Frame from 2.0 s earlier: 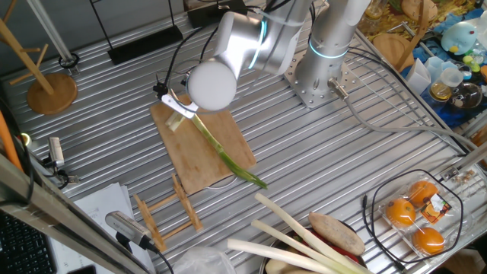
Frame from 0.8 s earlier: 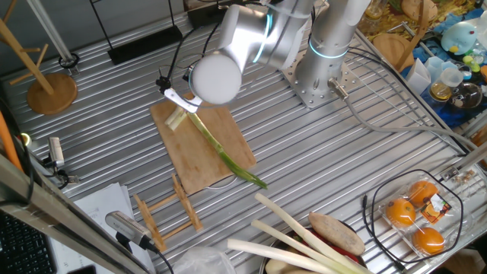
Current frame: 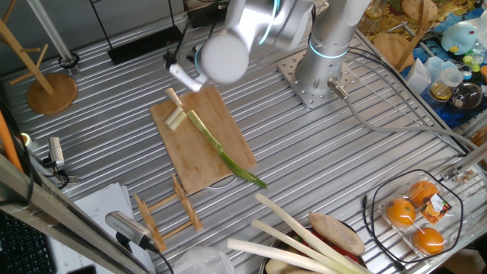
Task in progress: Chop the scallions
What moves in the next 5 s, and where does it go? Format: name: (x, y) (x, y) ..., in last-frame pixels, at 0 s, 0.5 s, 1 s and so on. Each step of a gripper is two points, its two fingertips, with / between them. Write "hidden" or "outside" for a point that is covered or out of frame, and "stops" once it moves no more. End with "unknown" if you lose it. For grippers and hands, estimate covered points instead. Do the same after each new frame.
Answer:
steel kitchen knife: (214, 78) (217, 74) (216, 75) (209, 76) (203, 75) (199, 73) (196, 71) (194, 71) (191, 68) stops
gripper: (203, 68)/(203, 68) (205, 66)/(204, 66) (201, 69)/(201, 68) (200, 70)/(200, 70) (200, 70)/(200, 70) (201, 71)/(200, 70) (199, 70)/(199, 70) (196, 65)/(196, 65) (195, 61)/(195, 60) stops

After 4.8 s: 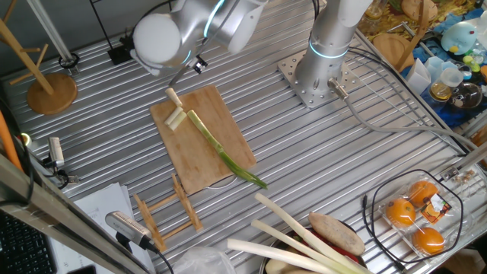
steel kitchen knife: (190, 65) (189, 66) (188, 66) (188, 67) (186, 68) (184, 70) (183, 70) (185, 68) (187, 67) (192, 71) (198, 76)
pale scallion root piece: (174, 97) (174, 97) (174, 97) (174, 97) (178, 93) (188, 85) (210, 74) (218, 71) stops
gripper: (195, 60)/(195, 60) (194, 61)/(194, 61) (193, 62)/(193, 62) (193, 62)/(193, 61) (192, 63)/(191, 63) (189, 65)/(189, 65) (190, 65)/(189, 64) (192, 64)/(192, 64) (194, 66)/(194, 66) (200, 74)/(200, 74) (203, 79)/(203, 79)

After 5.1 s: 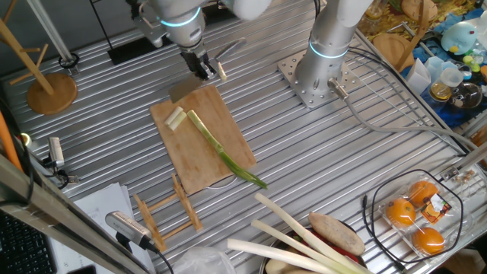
steel kitchen knife: (199, 77) (200, 82) (197, 85) (195, 88) (190, 93) (182, 101) (179, 111) (184, 116) (189, 116) stops
gripper: (204, 80)/(204, 80) (205, 85)/(205, 85) (201, 91)/(201, 91) (201, 91)/(201, 90) (197, 94)/(197, 94) (189, 103)/(188, 103) (185, 118)/(185, 118) (192, 122)/(192, 122) (195, 121)/(195, 121) stops

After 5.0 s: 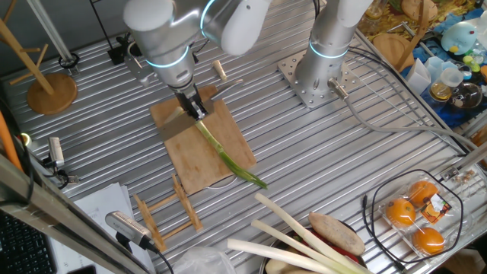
steel kitchen knife: (191, 114) (192, 115) (195, 117) (196, 119) (196, 120) (196, 121) (196, 122) (196, 123) (196, 122) (198, 121) (200, 120)

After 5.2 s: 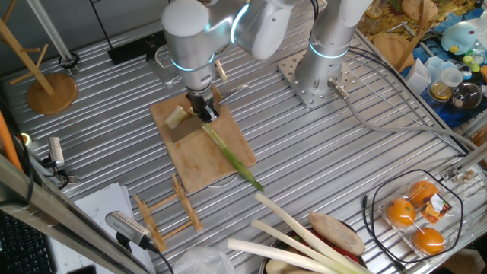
steel kitchen knife: (200, 119) (196, 120) (195, 122) (193, 124) (192, 124) (196, 119) (197, 117) (194, 119) (189, 123) (187, 123) (190, 120)
gripper: (206, 122)/(206, 122) (204, 122)/(204, 122) (197, 129)/(197, 129) (196, 130)/(196, 130) (196, 129)/(196, 129) (201, 123)/(201, 123) (203, 120)/(203, 120) (197, 123)/(197, 122) (190, 127)/(190, 127) (192, 127)/(191, 127) (196, 123)/(196, 123)

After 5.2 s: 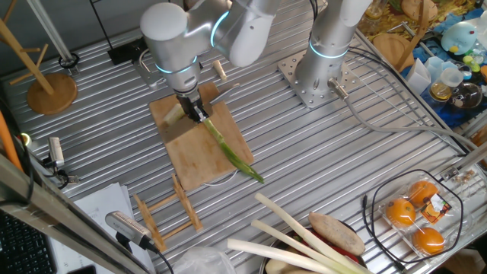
steel kitchen knife: (192, 119) (195, 117) (193, 119) (186, 122) (182, 124) (185, 121) (189, 118) (193, 115) (193, 114) (191, 114) (187, 116)
gripper: (199, 122)/(198, 122) (200, 121)/(200, 121) (198, 122)/(198, 122) (191, 126)/(191, 126) (187, 128)/(187, 128) (190, 126)/(190, 126) (194, 122)/(194, 122) (201, 117)/(201, 117) (201, 118)/(201, 118) (199, 119)/(199, 119) (193, 122)/(193, 122)

